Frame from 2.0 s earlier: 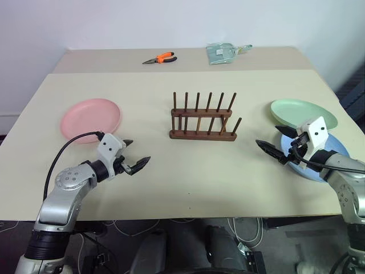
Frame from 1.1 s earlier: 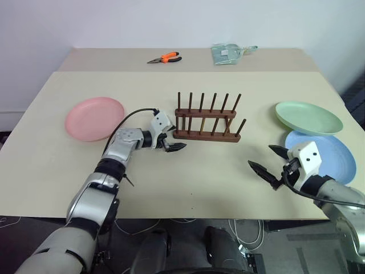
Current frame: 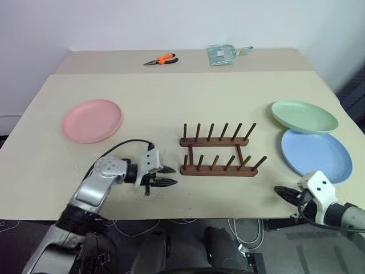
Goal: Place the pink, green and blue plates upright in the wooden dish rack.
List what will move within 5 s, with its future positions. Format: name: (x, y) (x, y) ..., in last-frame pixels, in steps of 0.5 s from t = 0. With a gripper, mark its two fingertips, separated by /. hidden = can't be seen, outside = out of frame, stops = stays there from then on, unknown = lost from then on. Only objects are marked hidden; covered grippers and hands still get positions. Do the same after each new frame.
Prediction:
wooden dish rack: (220, 153) (221, 139) (216, 117) stops
pink plate: (92, 120) (92, 120) (92, 120) (92, 120) (98, 116) (149, 93) (201, 71) (249, 49) (252, 69) (251, 82) (250, 90)
left gripper: (176, 171)/(178, 182) (197, 156)/(200, 159) (182, 138)/(185, 140) (80, 123)/(82, 116) (87, 137)/(89, 132) (98, 102)/(107, 95) (108, 67)/(124, 58) (116, 67)/(138, 68) (167, 133)/(180, 147) (179, 149)/(190, 166) (182, 152)/(193, 170)
right gripper: (274, 189)/(275, 186) (241, 163)/(244, 160) (234, 143)/(238, 141) (209, 159)/(224, 139) (210, 156)/(225, 137) (215, 132)/(225, 119) (220, 109)/(225, 102) (236, 82)/(244, 79) (248, 84)/(256, 81) (262, 98)/(270, 94) (285, 116)/(294, 108)

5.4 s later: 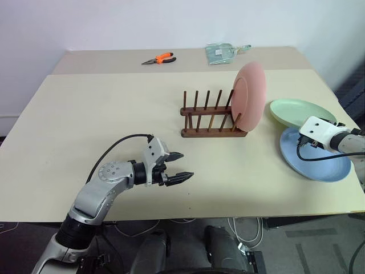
green plate: (304, 116) (275, 70) (237, 39) (234, 66) (227, 92) (223, 98) stops
blue plate: (316, 155) (316, 155) (316, 155) (316, 155) (316, 155) (316, 155) (317, 152) (331, 9) (199, 55) (192, 85) (196, 98)
left gripper: (184, 155)/(194, 174) (178, 150)/(189, 168) (172, 144)/(184, 160) (172, 144)/(184, 160) (174, 144)/(186, 160) (185, 149)/(195, 168) (198, 154)/(207, 174) (171, 138)/(182, 155) (150, 135)/(162, 149) (150, 137)/(163, 151) (153, 139)/(166, 153)
right gripper: (302, 131)/(314, 120) (276, 83)/(282, 79) (236, 50)/(244, 48) (229, 74)/(236, 73) (233, 68)/(248, 61) (269, 133)/(291, 120) (293, 160)/(298, 153) (318, 8)/(334, 8) (194, 35)/(201, 36) (188, 63)/(194, 63) (213, 52)/(233, 38)

